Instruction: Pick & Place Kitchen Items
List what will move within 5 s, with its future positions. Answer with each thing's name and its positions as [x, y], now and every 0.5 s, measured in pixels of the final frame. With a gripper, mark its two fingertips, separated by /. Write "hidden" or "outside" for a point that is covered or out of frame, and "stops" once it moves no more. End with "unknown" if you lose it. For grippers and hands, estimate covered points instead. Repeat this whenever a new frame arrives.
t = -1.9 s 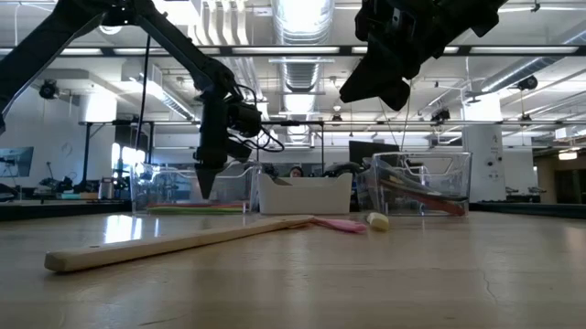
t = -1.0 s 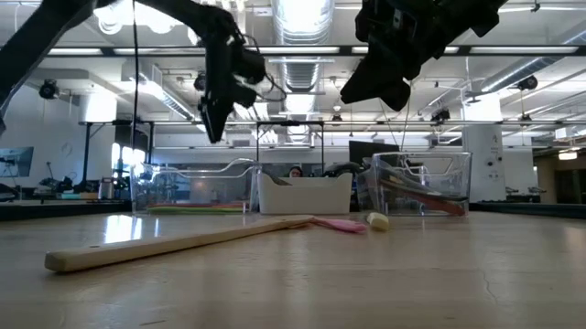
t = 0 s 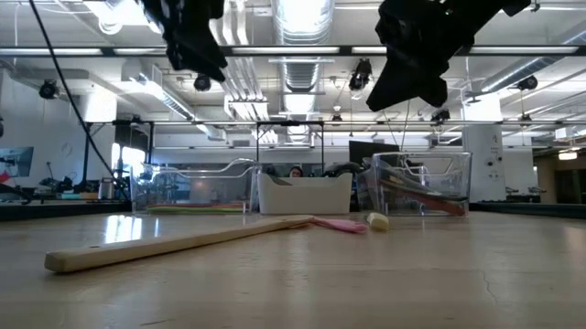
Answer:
cream-handled small utensil: [376, 221] [376, 221] [376, 221] [376, 221] [376, 221] [376, 221] [382, 221] [395, 210] [404, 161] [385, 116] [354, 123]
robot's left gripper: [223, 67]/[226, 52] [230, 116]/[230, 101] [231, 116]/[230, 103] [229, 119]/[227, 107] [229, 119]/[227, 108] [229, 118]/[227, 107] [229, 119]/[227, 108] [229, 119]/[227, 107] [231, 116]/[229, 105] [234, 111]/[232, 100] [239, 102]/[238, 90]
robot's right gripper: [369, 105]/[371, 108] [366, 119]/[370, 123] [354, 145]/[360, 149] [395, 121]/[400, 122] [373, 146]/[395, 149] [358, 183]/[391, 186] [367, 231]/[398, 230] [394, 245]/[404, 244] [412, 166]/[421, 166] [379, 111]/[385, 113] [346, 116]/[350, 116]

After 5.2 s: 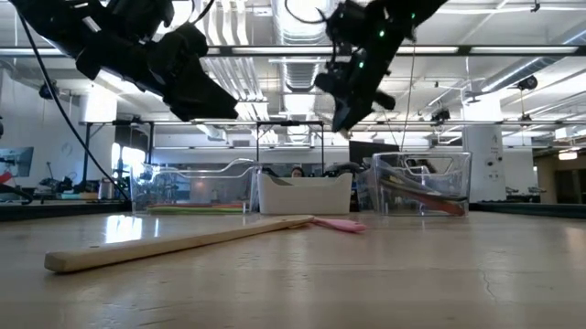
cream-handled small utensil: [342, 131] [321, 163] [306, 179] hidden hidden hidden hidden hidden hidden hidden hidden
robot's left gripper: [239, 102]/[239, 90] [239, 102]/[240, 91] [238, 106]/[238, 95] [239, 110]/[239, 100] [239, 110]/[239, 100] [237, 112]/[238, 102] [234, 115]/[235, 104] [229, 118]/[233, 96] [224, 130]/[240, 108] [227, 172]/[252, 157] [246, 197]/[275, 185]
robot's right gripper: [337, 130]/[341, 130] [325, 169]/[328, 169] [326, 195]/[329, 195] [325, 198]/[330, 198] [319, 173]/[329, 171] [345, 120]/[351, 118] [402, 56]/[409, 56] [430, 57]/[438, 57] [435, 71]/[442, 69] stops

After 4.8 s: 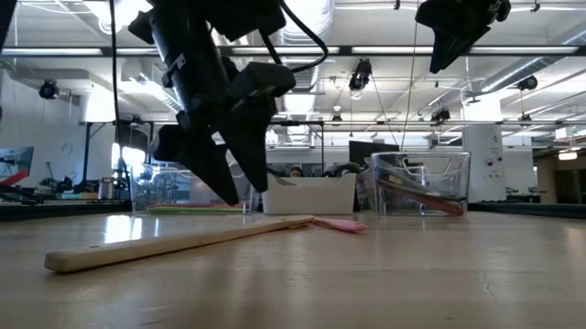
wooden slotted spatula: [181, 241] [181, 241] [177, 240] [166, 236] [156, 232] [154, 214] [169, 196] [214, 148] [273, 79] [302, 61] [312, 58]
robot's left gripper: [237, 186]/[265, 171] [243, 228]/[273, 223] [216, 262]/[237, 269] [200, 255]/[215, 264] [200, 260]/[207, 264] [220, 211]/[226, 213] [222, 174]/[229, 174] [270, 112]/[275, 106] [277, 47]/[282, 41] [304, 27]/[309, 20] [319, 12]/[323, 4]
robot's right gripper: [434, 71]/[441, 68] [431, 71]/[438, 68] [428, 70]/[435, 68] [428, 70]/[434, 67] [426, 70]/[433, 67] [427, 70]/[433, 68] [431, 76]/[437, 73] [417, 82]/[424, 84] [372, 55]/[384, 62] [334, 47]/[356, 57] [306, 61]/[329, 71]

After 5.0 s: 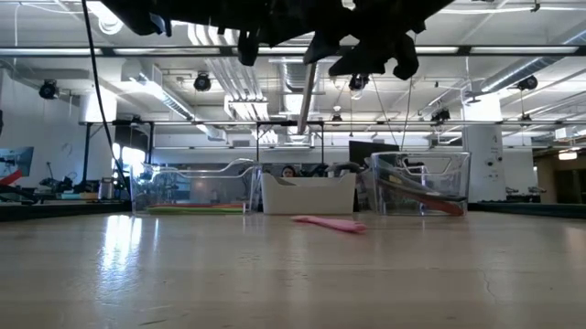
wooden slotted spatula: [312, 58] [329, 64] [333, 66] [381, 58] [388, 69] [395, 80] [399, 98] [392, 128] [385, 155] [385, 160] [388, 172]
robot's left gripper: [319, 12]/[323, 4] [323, 5]/outside [325, 6]/[326, 4] [311, 30]/[318, 20] [301, 64]/[314, 49] [313, 44]/[312, 23] [313, 20]/outside [299, 23]/outside [298, 29]/[287, 2] [296, 25]/outside [296, 25]/outside
robot's right gripper: [306, 61]/[329, 71] [307, 79]/[318, 83] [309, 80]/[309, 80] [350, 65]/[350, 65] [392, 67]/[392, 67] [398, 95]/[398, 95] [393, 119]/[393, 119] [390, 147]/[390, 147] [379, 184]/[379, 184] [385, 182]/[385, 182] [382, 181]/[389, 181]

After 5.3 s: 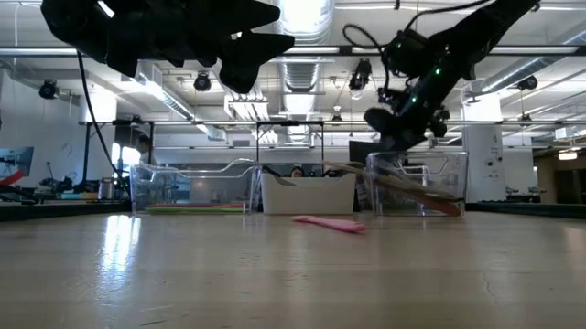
pink plastic utensil: [331, 223] [331, 223] [331, 223] [331, 223] [331, 223] [331, 223] [331, 223] [332, 223] [335, 223] [348, 222] [362, 220]
robot's left gripper: [296, 25]/outside [295, 46]/[285, 20] [270, 126]/[265, 125] [292, 143]/[282, 148] [285, 187]/[272, 197] [298, 182]/[282, 188] [313, 177]/[301, 180] [311, 203]/[298, 207] [314, 208]/[304, 216] [314, 212]/[313, 213] [307, 206]/[305, 207]
robot's right gripper: [379, 160]/[389, 160] [384, 80]/[393, 85] [389, 33]/[394, 43] [386, 40]/[392, 49] stops

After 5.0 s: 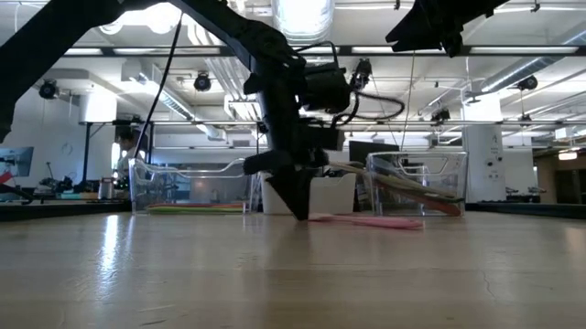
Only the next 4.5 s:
robot's left gripper: [307, 206]/[305, 207] [326, 184]/[319, 190] [316, 214]/[317, 215] [314, 221]/[311, 225] [308, 225]/[308, 225] [318, 198]/[316, 198] [330, 185]/[334, 188] [326, 192]/[334, 189] [329, 196]/[311, 201] [338, 203]/[317, 212]

